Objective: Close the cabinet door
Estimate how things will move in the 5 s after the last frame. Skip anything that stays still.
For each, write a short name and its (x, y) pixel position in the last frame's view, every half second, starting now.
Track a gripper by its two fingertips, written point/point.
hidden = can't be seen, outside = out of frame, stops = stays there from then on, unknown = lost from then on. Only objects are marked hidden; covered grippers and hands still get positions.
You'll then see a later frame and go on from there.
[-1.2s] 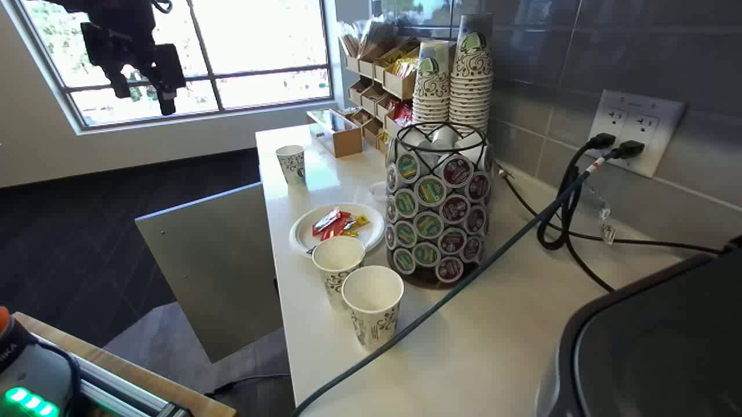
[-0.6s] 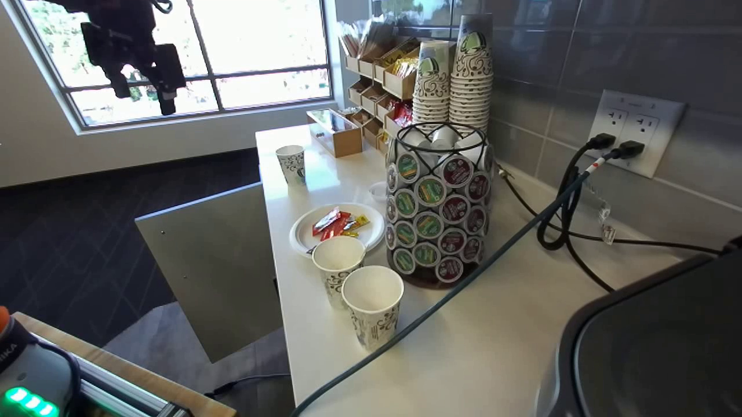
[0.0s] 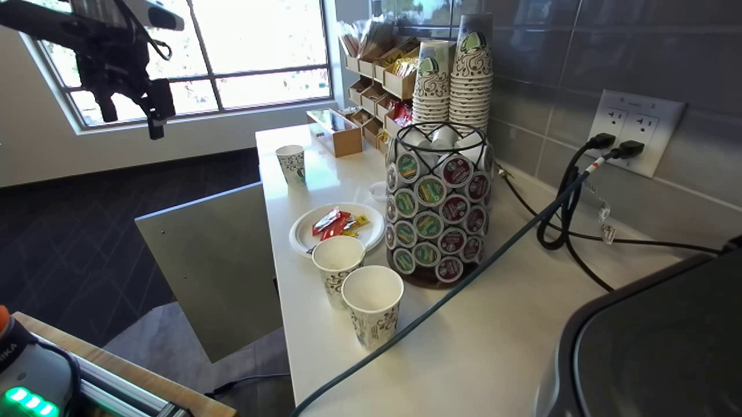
gray cabinet door: (225, 268) (225, 268) (225, 268) (225, 268) (225, 268) (225, 268) (225, 268) (225, 268) (226, 269) (233, 276) (246, 287)
gripper: (158, 137)/(115, 123) (161, 163)/(125, 158) (177, 169)/(149, 171) (198, 183)/(174, 186) (198, 185)/(175, 188) (182, 193)/(156, 195) (180, 194)/(164, 196) (177, 198)/(175, 198) (182, 208)/(182, 208) (199, 213)/(199, 213) (218, 226)/(217, 226)

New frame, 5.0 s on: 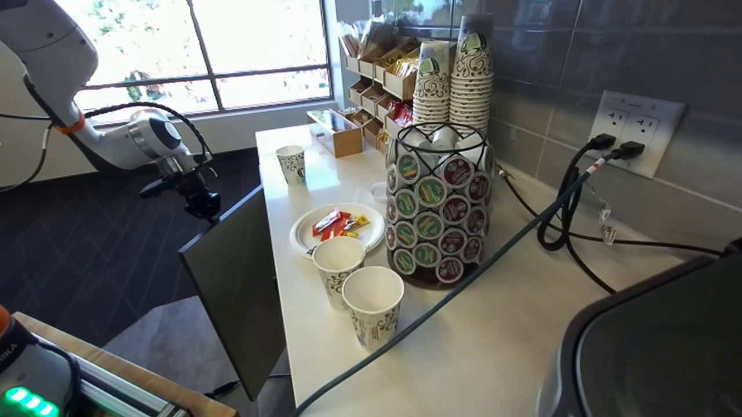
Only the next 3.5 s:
gray cabinet door: (246, 287) (265, 289) hidden hidden hidden hidden hidden hidden
gripper: (218, 226)/(217, 226) (237, 234)/(237, 234) (257, 232)/(257, 232) (245, 232)/(245, 232) (211, 204)/(206, 205) (199, 185)/(177, 182) (190, 156)/(162, 149) (166, 129)/(143, 125)

